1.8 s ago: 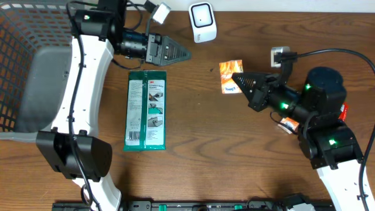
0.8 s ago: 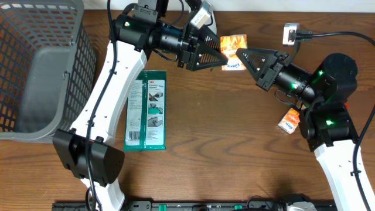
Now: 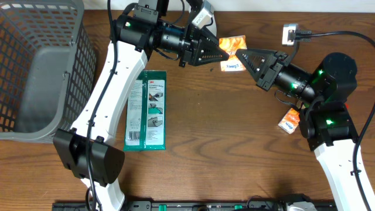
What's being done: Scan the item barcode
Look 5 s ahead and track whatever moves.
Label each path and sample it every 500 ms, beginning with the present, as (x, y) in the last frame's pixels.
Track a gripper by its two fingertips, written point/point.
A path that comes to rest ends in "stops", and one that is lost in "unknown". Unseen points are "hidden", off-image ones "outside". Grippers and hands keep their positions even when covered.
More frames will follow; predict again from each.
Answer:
orange tissue pack: (233, 53) (236, 56) (238, 57) (240, 56) (238, 56) (236, 56) (233, 52) (213, 38) (187, 30) (170, 4) hidden
robot's left gripper: (230, 52)/(229, 56) (232, 54)/(232, 57) (233, 55)/(233, 57) (235, 52)/(236, 55) (233, 51)/(234, 54) (233, 51)/(233, 52) (232, 48)/(232, 49) (210, 34)/(211, 34) (172, 24)/(174, 23) outside outside/(187, 0)
robot's right gripper: (238, 52)/(238, 52) (236, 56)/(240, 55) (236, 62)/(238, 62) (238, 64)/(238, 64) (234, 64)/(234, 64) (233, 63)/(234, 63) (227, 63)/(243, 59) (235, 85)/(254, 86) (220, 107)/(242, 108) (202, 126)/(226, 124) (203, 130)/(228, 128)

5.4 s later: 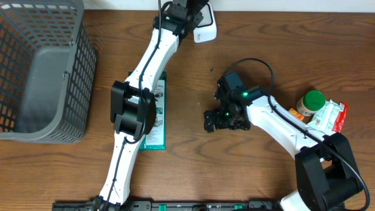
orange tissue pack: hidden hidden hidden hidden (205, 38) (250, 84) (289, 125) (285, 148) stops
robot's left gripper: (189, 5)/(190, 6) (194, 5)/(195, 7) (202, 8)/(203, 10) (196, 14)/(198, 16) (205, 39)/(207, 40) (264, 98)/(266, 99) (292, 118)/(295, 121) (283, 110)/(296, 125) (260, 96)/(274, 108) (205, 88)/(221, 95) (164, 78)/(182, 82)
robot's right gripper: (205, 127)/(230, 124) (200, 125)/(225, 120) (201, 126)/(226, 121) (197, 123)/(219, 119) (256, 88)/(272, 88) (306, 90)/(321, 99) (304, 92)/(319, 101) (304, 92)/(320, 101) (301, 91)/(322, 103) (287, 91)/(307, 100) (240, 92)/(260, 95)

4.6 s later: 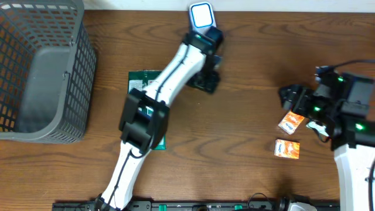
green and white 3M package: (145, 110) (145, 110) (145, 110) (145, 110) (145, 110) (145, 110) (146, 110) (146, 110) (152, 113) (159, 118) (166, 123)
robot's left gripper: (193, 86)/(210, 93) (160, 77)/(177, 79) (138, 62)/(158, 65) (122, 69)/(141, 70) (109, 88)/(126, 85) (115, 93)/(122, 92) (119, 101)/(125, 100) (125, 104)/(130, 103) (137, 105)/(142, 104) (145, 108)/(150, 107) (152, 115)/(157, 113)
robot's right gripper: (278, 90)/(298, 97) (233, 93)/(253, 95) (203, 102)/(222, 99) (192, 107)/(211, 102) (190, 107)/(211, 101) (190, 106)/(212, 101) (190, 106)/(212, 101) (189, 109)/(210, 106) (187, 109)/(209, 109) (175, 116)/(196, 120) (165, 125)/(187, 128)

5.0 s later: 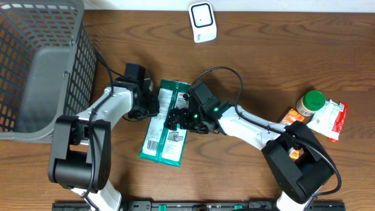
green and white 3M package: (166, 123) (167, 123) (167, 124) (178, 116) (183, 87) (183, 45) (183, 3) (192, 1) (195, 0) (197, 1) (204, 3)
robot's left gripper: (152, 115)/(157, 113) (158, 118)/(164, 118) (158, 118)/(165, 117) (131, 100)/(147, 98) (107, 104)/(132, 100) stops
robot's right gripper: (165, 125)/(187, 128) (165, 126)/(178, 127) (172, 127)/(172, 127) (180, 119)/(180, 119) (199, 120)/(199, 120) (216, 71)/(216, 71) (213, 32)/(213, 32) outside (194, 1)/(194, 1) (191, 3)/(191, 3) (203, 1)/(203, 1)

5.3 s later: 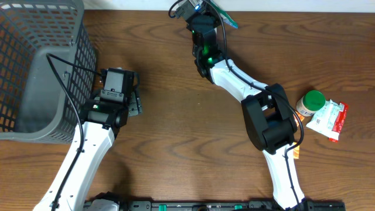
green and white 3M package: (208, 5) (202, 8) (188, 13) (189, 17) (223, 36) (254, 72) (266, 90) (283, 91) (255, 93) stops
robot's right gripper: (208, 1)/(208, 1) (199, 7)/(199, 7) (186, 22)/(186, 22) (185, 20)/(185, 20) (223, 34)/(223, 34) (260, 80)/(260, 80) (248, 92)/(272, 87) (267, 89)/(296, 84) (262, 88)/(290, 83) stops

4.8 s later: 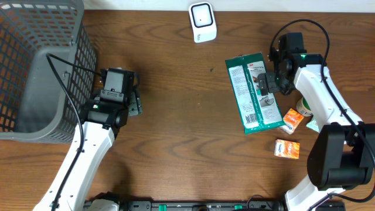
robot's right gripper: (264, 88)/(292, 83) (264, 88)/(292, 83) (264, 88)/(292, 83) (264, 88)/(292, 83) (277, 71)/(312, 66) (301, 69)/(346, 66) (318, 119)/(369, 119) (303, 149)/(349, 146) (300, 125)/(347, 123) (297, 116)/(343, 116) (277, 113)/(314, 111)

